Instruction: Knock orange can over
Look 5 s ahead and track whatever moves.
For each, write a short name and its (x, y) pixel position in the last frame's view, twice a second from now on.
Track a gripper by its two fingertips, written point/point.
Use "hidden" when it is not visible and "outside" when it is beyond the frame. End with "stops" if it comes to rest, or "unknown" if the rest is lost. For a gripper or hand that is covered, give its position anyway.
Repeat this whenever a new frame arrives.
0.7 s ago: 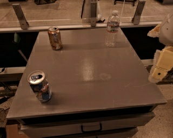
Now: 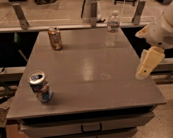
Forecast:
orange can: (55, 38) (55, 38) (55, 38) (55, 38) (55, 38) (55, 38) (55, 38) (53, 39) (52, 39) (55, 39) (62, 37)
robot gripper: (139, 77)/(136, 35) (120, 70)/(120, 30) (101, 63)/(103, 25) (86, 58)/(91, 22) (72, 52)/(82, 20) (58, 46)/(71, 21) (48, 45)/(62, 25) (46, 44)/(56, 30) (44, 43)/(49, 34) (48, 41)/(51, 35) (55, 39)/(58, 33)

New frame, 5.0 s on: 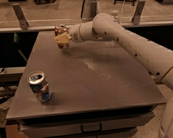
orange can: (62, 37) (68, 30) (71, 31) (71, 36) (71, 40) (69, 44) (67, 45) (62, 51) (61, 53) stops
robot gripper: (55, 39)/(58, 33) (62, 34)/(65, 29) (66, 37)/(68, 31) (68, 44)/(70, 36) (68, 48)/(70, 40) (68, 52)/(69, 43) (65, 53)/(67, 44) (63, 59)/(64, 47) (62, 63)/(64, 46) (69, 65)/(73, 40) (86, 62)/(95, 32)

